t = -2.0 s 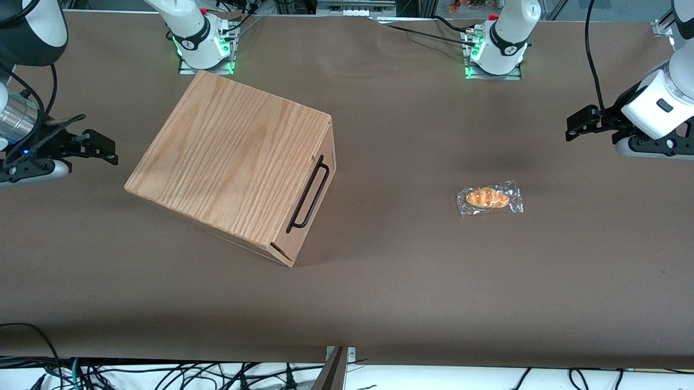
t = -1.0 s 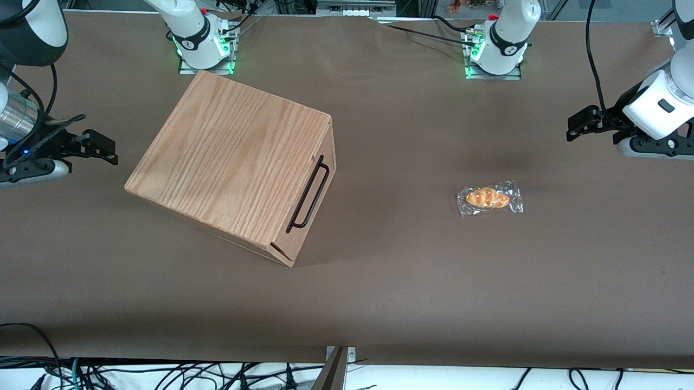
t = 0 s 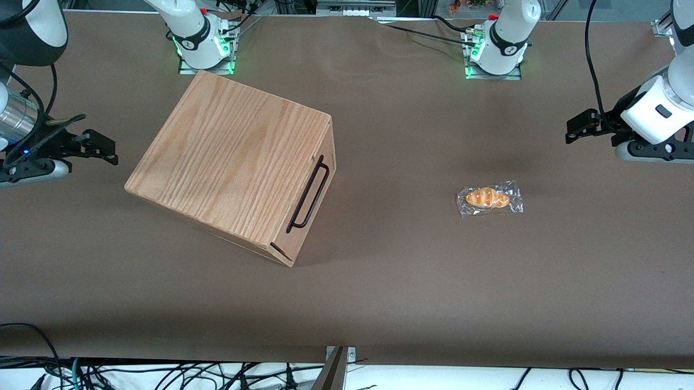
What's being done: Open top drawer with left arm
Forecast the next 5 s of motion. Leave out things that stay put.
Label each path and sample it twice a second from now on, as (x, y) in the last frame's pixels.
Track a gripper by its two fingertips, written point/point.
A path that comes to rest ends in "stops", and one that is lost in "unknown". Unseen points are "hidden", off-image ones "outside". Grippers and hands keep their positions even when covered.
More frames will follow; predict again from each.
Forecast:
wooden top drawer with black handle: (249, 167) (249, 167) (249, 167) (249, 167) (249, 167) (249, 167) (249, 167) (250, 167) (252, 168) (267, 174) (281, 180)
gripper: (569, 139)/(611, 141) (568, 139)/(611, 141) (526, 139)/(565, 146) (432, 168)/(468, 184) (348, 195)/(380, 212) (317, 191)/(349, 207) (309, 190)/(340, 204) (310, 193)/(341, 207) (316, 197)/(347, 212) (326, 202)/(357, 217) (346, 211)/(377, 226)

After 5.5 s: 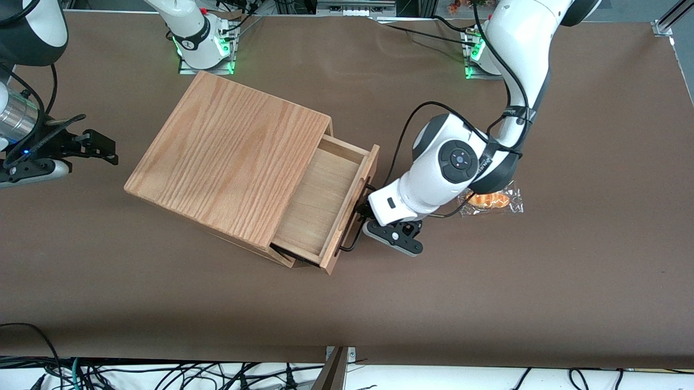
wooden top drawer with black handle: (295, 186) (304, 191) (310, 192) stops
gripper: (361, 219)/(392, 234) (369, 222)/(400, 237) (377, 226)/(408, 241) (377, 225)/(408, 239) (377, 224)/(408, 237) (379, 227)/(411, 240) (400, 220)/(433, 232) (467, 196)/(506, 206) (525, 170)/(566, 176) (556, 136)/(600, 138) (557, 134)/(601, 136)

